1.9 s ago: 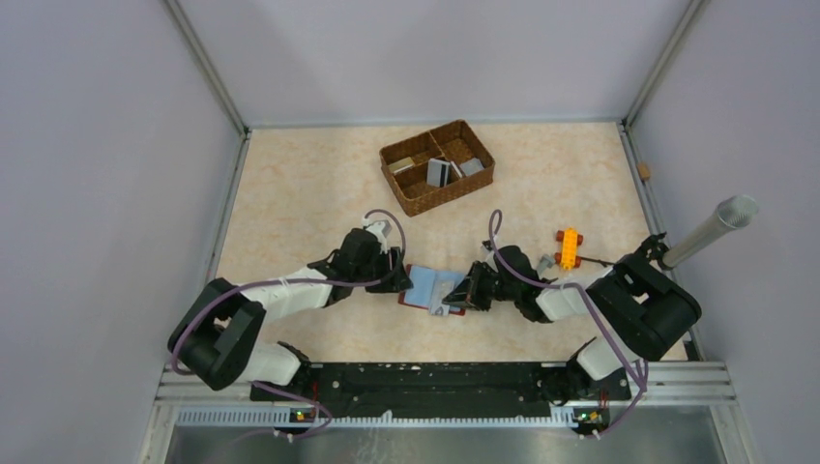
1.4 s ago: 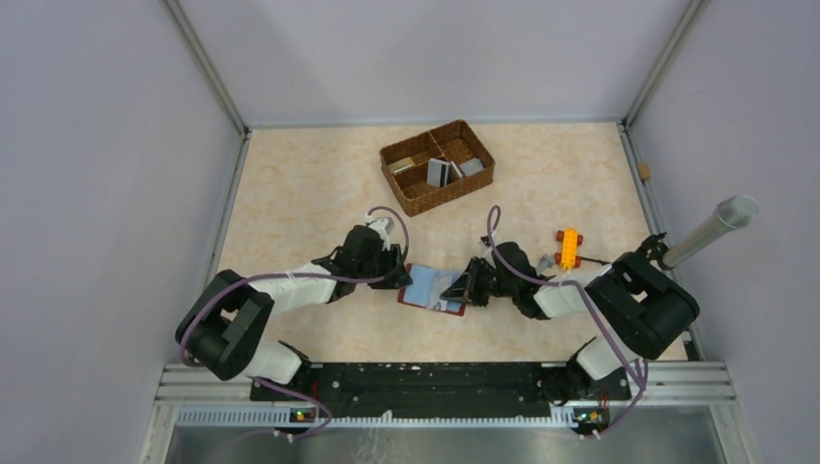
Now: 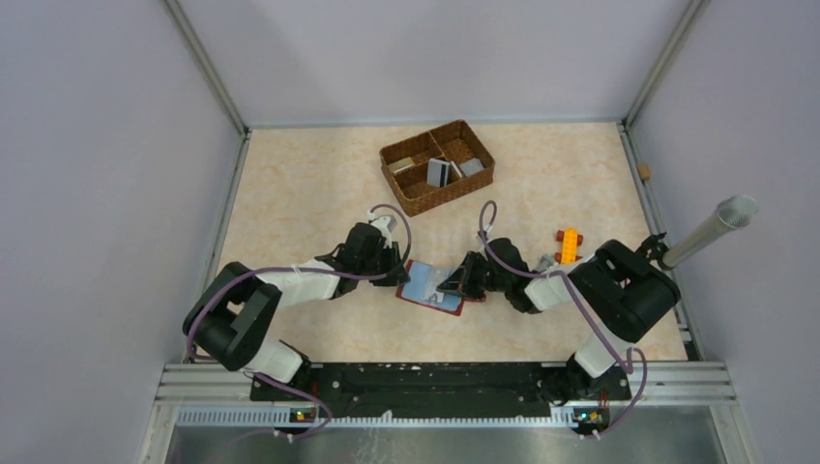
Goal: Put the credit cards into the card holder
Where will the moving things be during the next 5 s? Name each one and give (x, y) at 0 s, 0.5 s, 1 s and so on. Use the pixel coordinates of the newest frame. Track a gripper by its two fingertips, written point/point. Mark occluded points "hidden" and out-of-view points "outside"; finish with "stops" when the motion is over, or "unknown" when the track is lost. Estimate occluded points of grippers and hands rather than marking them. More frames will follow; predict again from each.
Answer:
robot's left gripper: (405, 278)/(409, 278) (405, 279)/(409, 279) (410, 280)/(410, 280) (411, 282)/(413, 282) (409, 284)/(416, 283) (379, 277)/(407, 272) (345, 231)/(373, 223) (329, 228)/(359, 220) stops
robot's right gripper: (438, 287)/(438, 287) (427, 286)/(427, 286) (428, 276)/(439, 280) (431, 281)/(438, 283) (425, 282)/(432, 283) (433, 250)/(458, 250) (448, 181)/(476, 176) (447, 176)/(471, 168) (445, 181)/(462, 173) stops

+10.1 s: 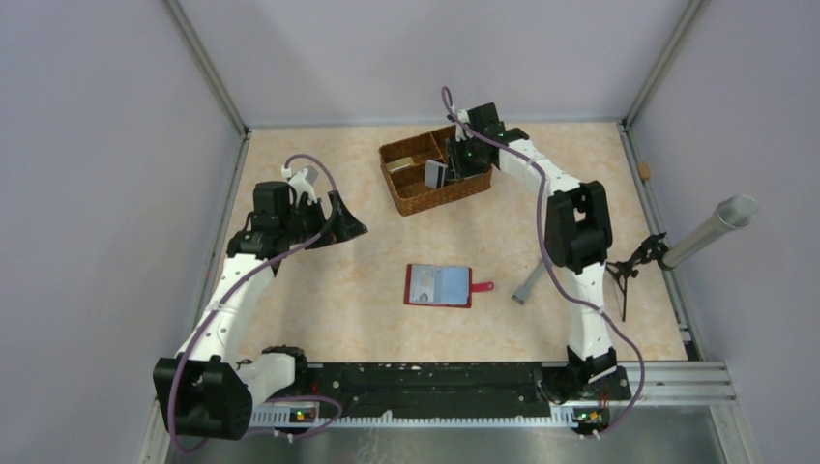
robot's right gripper: (448, 178)/(454, 177) (449, 178)/(454, 176) (450, 175)/(453, 174) (452, 173)/(454, 172) (451, 172)/(454, 172) (450, 173)/(452, 172) (452, 173)/(452, 172) (451, 175)/(451, 174) (454, 160)/(454, 160) (446, 164)/(463, 155) (441, 182)/(458, 174)

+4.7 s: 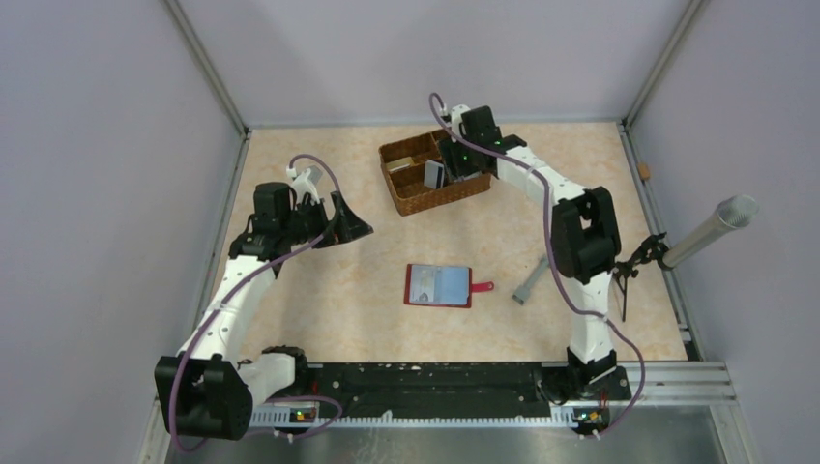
robot's right gripper: (445, 174)/(463, 166) (441, 182)/(454, 176) (443, 180)/(451, 176) (442, 175)/(449, 171) (441, 176)/(453, 170) (438, 181)/(456, 173) (437, 184)/(452, 178) (438, 178)/(449, 173) (441, 176)/(447, 174) (442, 173)/(446, 172) (437, 175)/(452, 170)

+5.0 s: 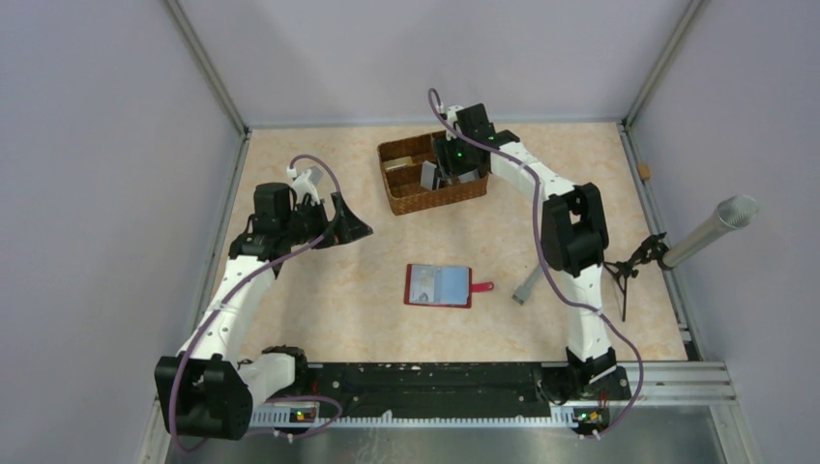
robot's left gripper: (345, 235)/(370, 229) (345, 235)/(370, 229) (336, 215)/(361, 202) (361, 189)/(383, 176) (381, 185)/(396, 179) (386, 189)/(390, 187) (385, 186)/(385, 186) stops
robot's right gripper: (437, 176)/(453, 170) (438, 178)/(451, 174) (437, 184)/(449, 180) stops

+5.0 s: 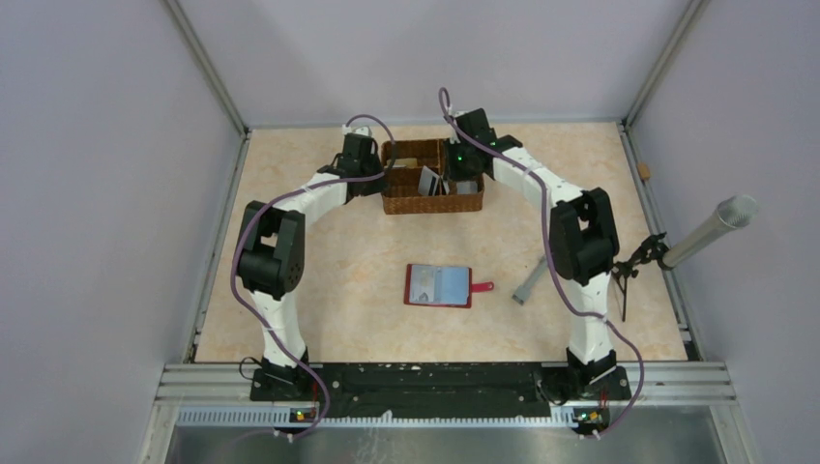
grey credit card with black stripe: (445, 185) (445, 184) (446, 182) (453, 174) (449, 242) (442, 286) (442, 302) (434, 304) (427, 292) (428, 286) (429, 285)
robot's left gripper: (383, 186)/(383, 186) (383, 186)/(383, 186) (375, 191)/(388, 187) (357, 181)/(381, 175) (387, 201)/(410, 207) (423, 286)/(432, 301) (436, 308)/(436, 308) (431, 307)/(431, 307) (424, 291)/(424, 291) stops
robot's right gripper: (443, 179)/(444, 179) (446, 178)/(446, 178) (445, 172)/(445, 172) (454, 161)/(455, 161) (452, 226)/(452, 226) (446, 279)/(446, 279) (442, 283)/(442, 283) (450, 276)/(464, 270) (480, 287)/(502, 289) (481, 281)/(493, 282) (487, 284)/(488, 284)

